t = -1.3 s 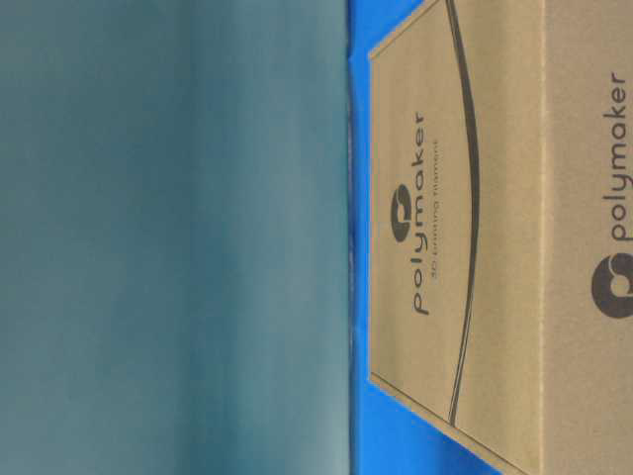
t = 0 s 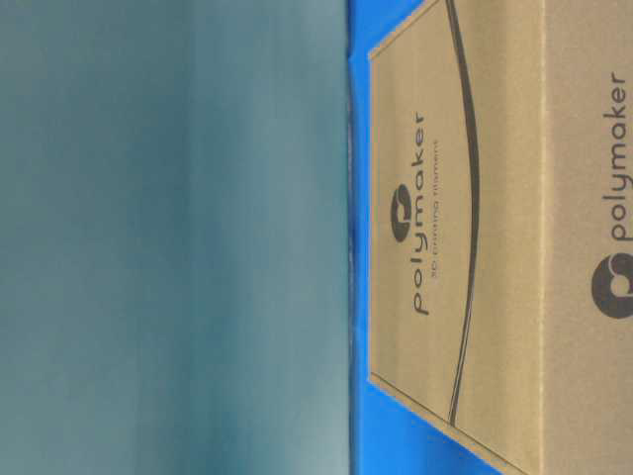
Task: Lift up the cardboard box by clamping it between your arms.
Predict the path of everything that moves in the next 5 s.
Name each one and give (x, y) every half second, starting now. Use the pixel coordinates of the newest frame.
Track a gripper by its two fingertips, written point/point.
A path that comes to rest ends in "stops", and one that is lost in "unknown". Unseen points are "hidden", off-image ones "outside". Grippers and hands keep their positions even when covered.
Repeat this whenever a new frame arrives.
brown Polymaker cardboard box: (510, 228) (510, 227) (510, 226) (510, 226) (506, 227) (454, 228) (270, 228) (60, 213) (7, 210) (61, 212) (134, 216)
left gripper: outside outside outside (450, 416)/(509, 459) (446, 414)/(504, 458) (385, 419)/(432, 463) (212, 422)/(224, 471) outside outside outside (120, 412)/(115, 463)
right gripper: outside outside outside (453, 12)/(509, 0) (452, 22)/(505, 0) (398, 28)/(439, 0) (228, 17)/(244, 0) outside outside outside outside

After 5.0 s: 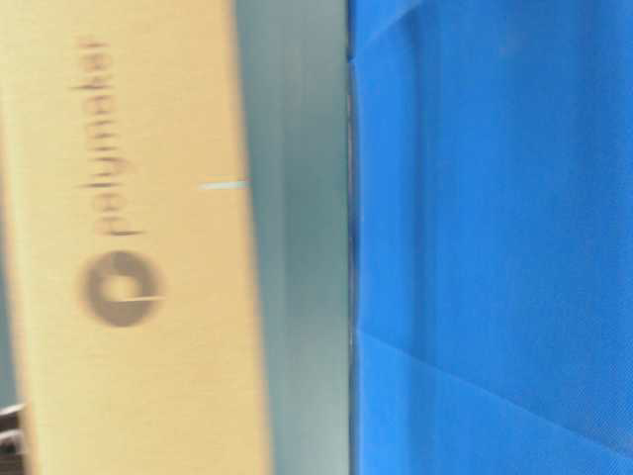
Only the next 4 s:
brown Polymaker cardboard box: (133, 216) (345, 216) (460, 218) (503, 224) (505, 219) (503, 209) stops
left gripper: (119, 412)/(114, 463) (278, 412)/(304, 458) (388, 415)/(435, 453) (440, 418)/(497, 455) (443, 413)/(497, 444) (417, 454)/(470, 470) outside outside outside
right gripper: outside (278, 6)/(304, 0) (383, 15)/(428, 0) (440, 19)/(492, 0) (450, 14)/(502, 0) (425, 2)/(479, 0) outside outside outside

